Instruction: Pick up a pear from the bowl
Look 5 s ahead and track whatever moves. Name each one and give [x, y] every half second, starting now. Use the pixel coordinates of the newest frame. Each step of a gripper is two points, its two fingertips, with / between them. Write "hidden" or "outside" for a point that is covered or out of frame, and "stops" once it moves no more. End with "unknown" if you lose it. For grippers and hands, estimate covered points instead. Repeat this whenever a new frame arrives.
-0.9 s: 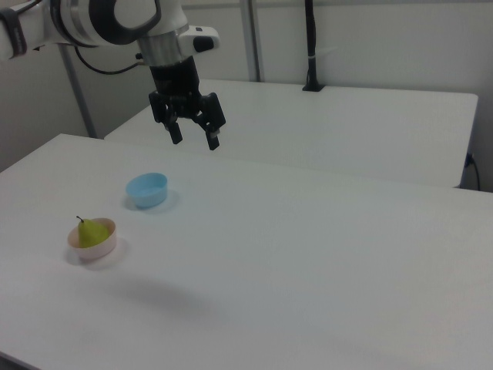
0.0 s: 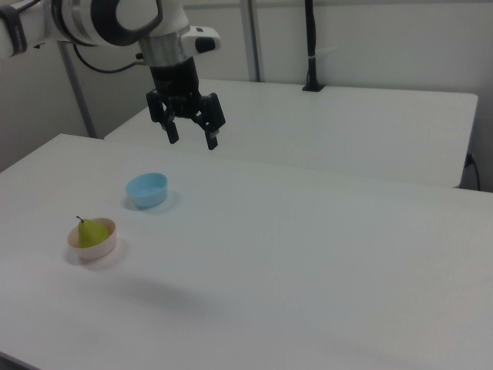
green pear: [92, 234] [92, 234] [92, 234] [92, 234] [92, 235] [92, 232] [92, 225] [123, 227] [160, 231] [187, 235] [191, 241]
gripper: [213, 148]/[178, 143] [194, 153]/[159, 149] [149, 181]/[114, 180] [114, 209]/[80, 211] [105, 228]/[75, 229] [103, 237]/[79, 238] [102, 230]/[82, 231] [122, 190]/[100, 190] [185, 209]/[162, 207] [200, 242]/[178, 241] [211, 227]/[177, 225]

